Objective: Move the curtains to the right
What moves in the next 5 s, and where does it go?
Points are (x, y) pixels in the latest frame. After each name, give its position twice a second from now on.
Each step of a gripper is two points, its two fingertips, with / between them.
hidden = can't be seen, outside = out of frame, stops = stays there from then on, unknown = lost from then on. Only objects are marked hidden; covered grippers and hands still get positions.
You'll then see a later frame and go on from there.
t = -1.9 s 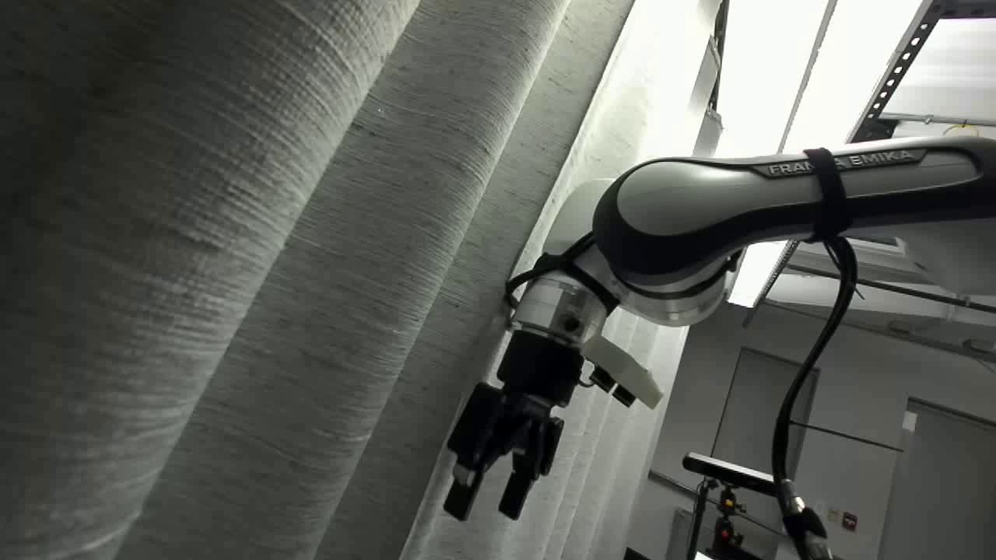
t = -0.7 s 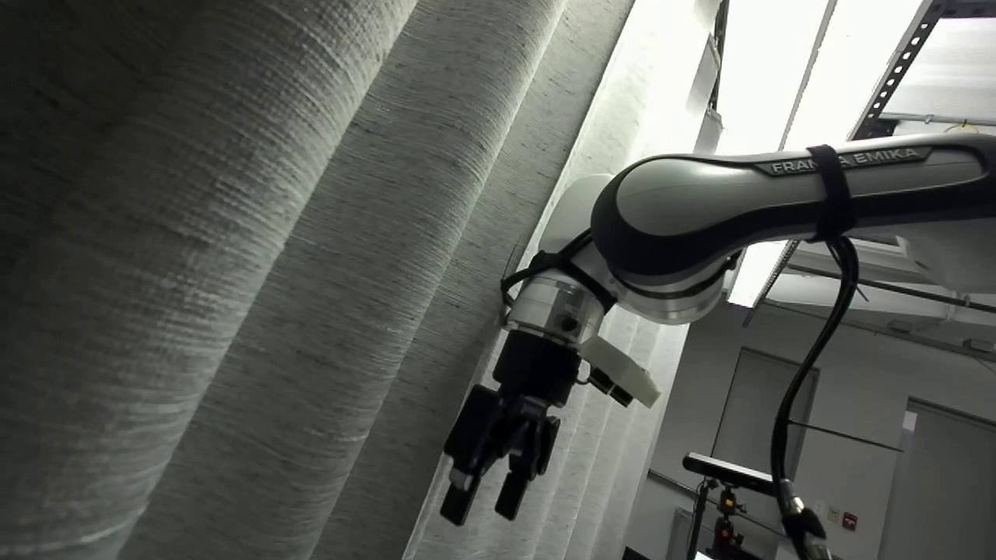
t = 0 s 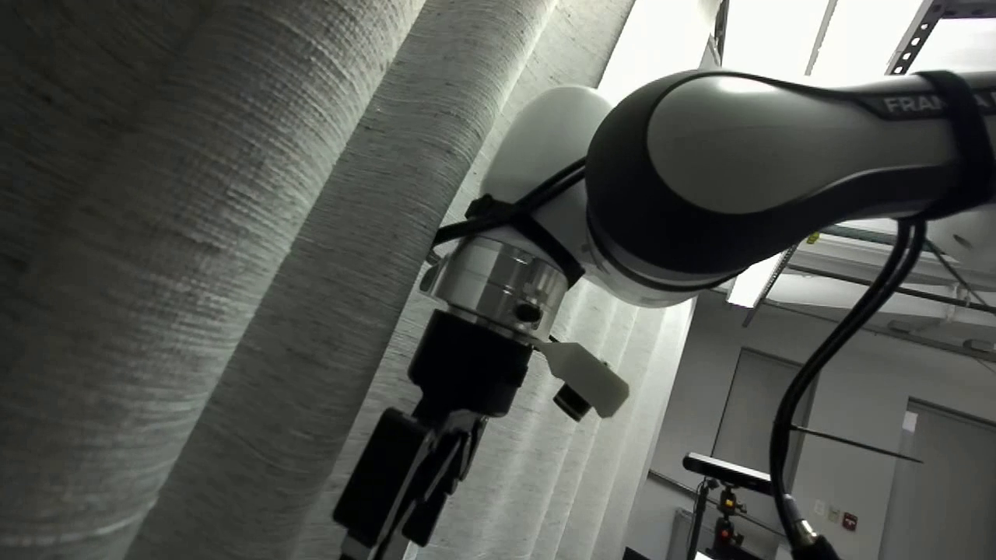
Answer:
gripper: (412, 539)/outside (312, 497)/(207, 553) (312, 526)/outside (298, 540)/outside outside outside (69, 497)/outside outside outside outside outside

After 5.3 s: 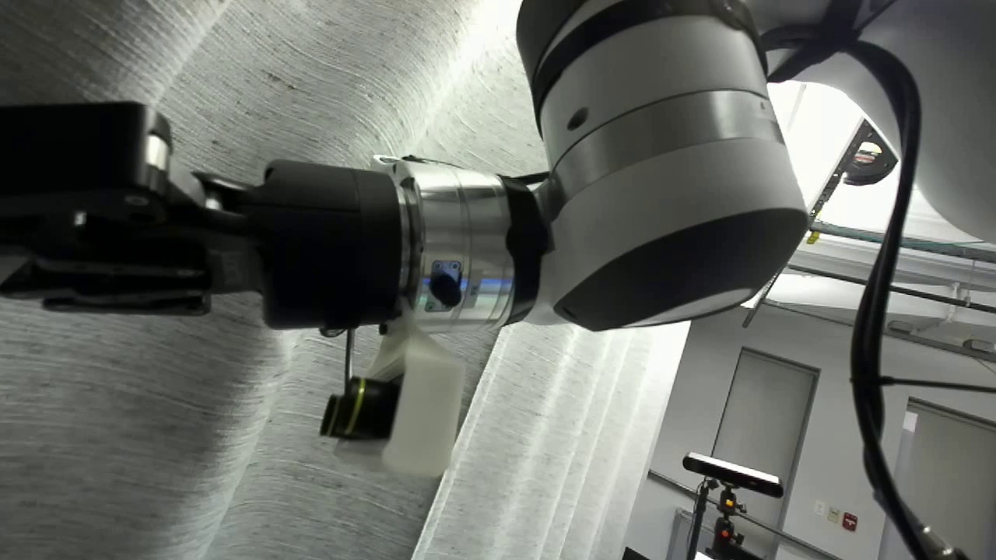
light gray curtain: (335, 271) (338, 271) (341, 272) (429, 280) (535, 289) (554, 297) (593, 310) (658, 307) (644, 298) (598, 296) (574, 312)
gripper: outside outside (123, 274)/(121, 273) (346, 320)/(345, 319) (445, 337)/(445, 337) (476, 345)/(476, 344) (531, 364)/(530, 363) (610, 404)/(609, 403) (589, 393)/(589, 392) (521, 357)/(520, 357) (509, 351)/(509, 351)

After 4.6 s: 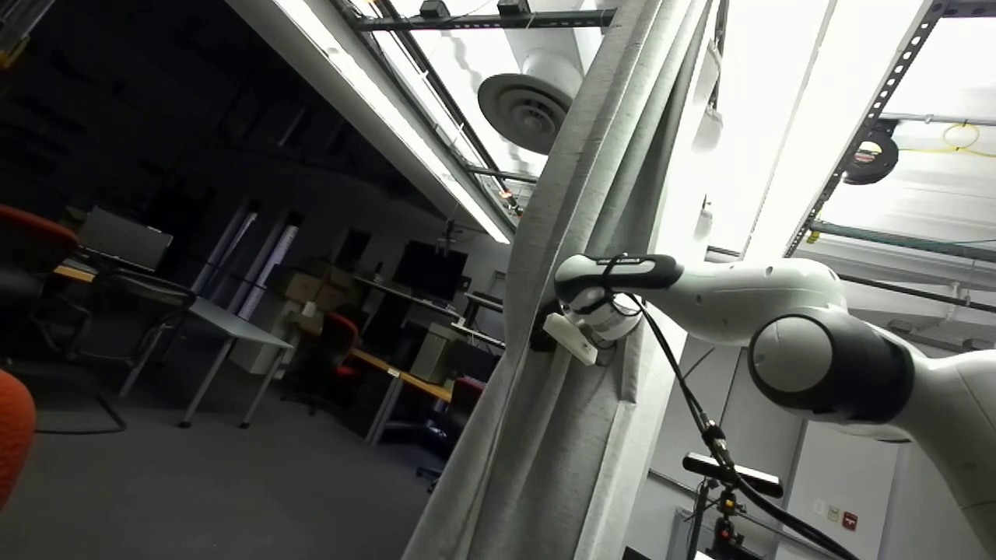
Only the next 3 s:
light gray curtain: (588, 296) (574, 314) (619, 314) (645, 310) (657, 305) (632, 307) (618, 308)
gripper: (514, 352)/(513, 352) (516, 357)/(516, 356) (576, 385)/(575, 384) (634, 398)/(633, 398) (613, 390)/(613, 390) (582, 374)/(581, 373) (577, 368)/(577, 367)

